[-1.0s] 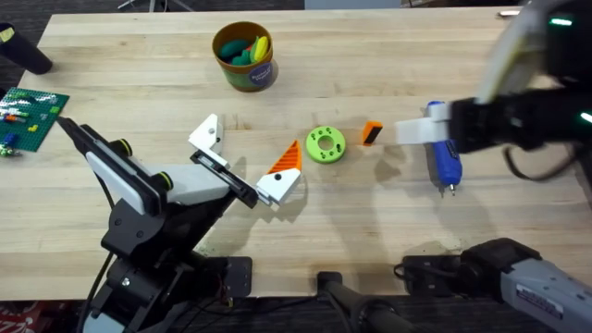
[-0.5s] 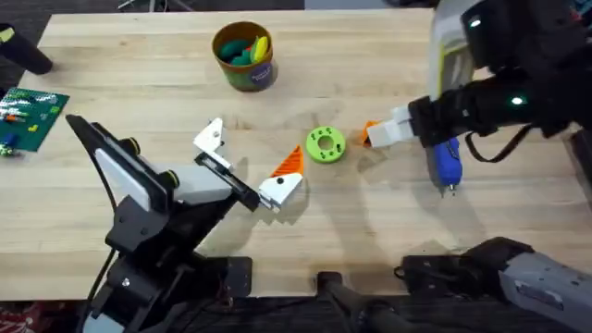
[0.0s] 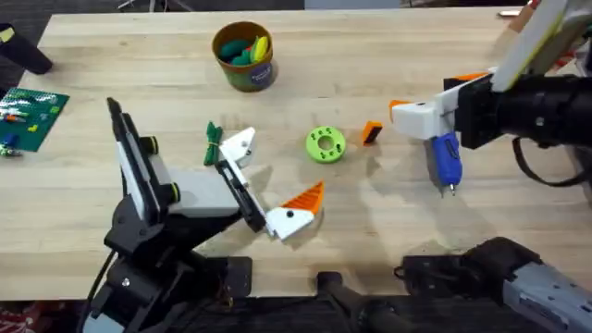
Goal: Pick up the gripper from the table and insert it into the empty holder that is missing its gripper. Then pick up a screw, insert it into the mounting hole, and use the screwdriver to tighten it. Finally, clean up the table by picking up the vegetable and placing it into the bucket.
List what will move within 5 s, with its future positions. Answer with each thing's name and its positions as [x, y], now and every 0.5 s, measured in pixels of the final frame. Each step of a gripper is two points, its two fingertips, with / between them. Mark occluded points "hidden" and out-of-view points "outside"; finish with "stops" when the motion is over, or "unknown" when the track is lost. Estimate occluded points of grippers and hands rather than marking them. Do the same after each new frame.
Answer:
orange gripper finger with black pad: [372, 133] [372, 133] [372, 133] [372, 133] [372, 133] [372, 133] [372, 133] [371, 133] [371, 133] [371, 133] [376, 109]
left gripper: [253, 129]/[323, 180] [263, 135]/[327, 196] [273, 142]/[331, 211] stops
right gripper: [390, 107]/[448, 83] [390, 109]/[448, 89] [389, 111]/[449, 95] [377, 117]/[435, 108] [362, 125]/[417, 122] [348, 132]/[400, 137] [353, 132]/[392, 135] [359, 132]/[385, 134] [364, 132]/[377, 132] [364, 132]/[377, 131] [369, 106]/[383, 109]

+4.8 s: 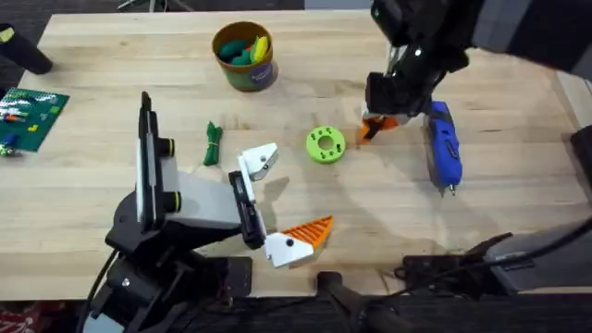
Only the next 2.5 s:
orange gripper finger with black pad: [372, 130] [383, 78] [400, 34] [384, 49] [368, 64] [352, 79]
right gripper: [364, 129]/[378, 128] [376, 73]/[390, 81] [387, 28]/[401, 45] [374, 44]/[387, 61] [361, 61]/[374, 77] [348, 78]/[361, 93]

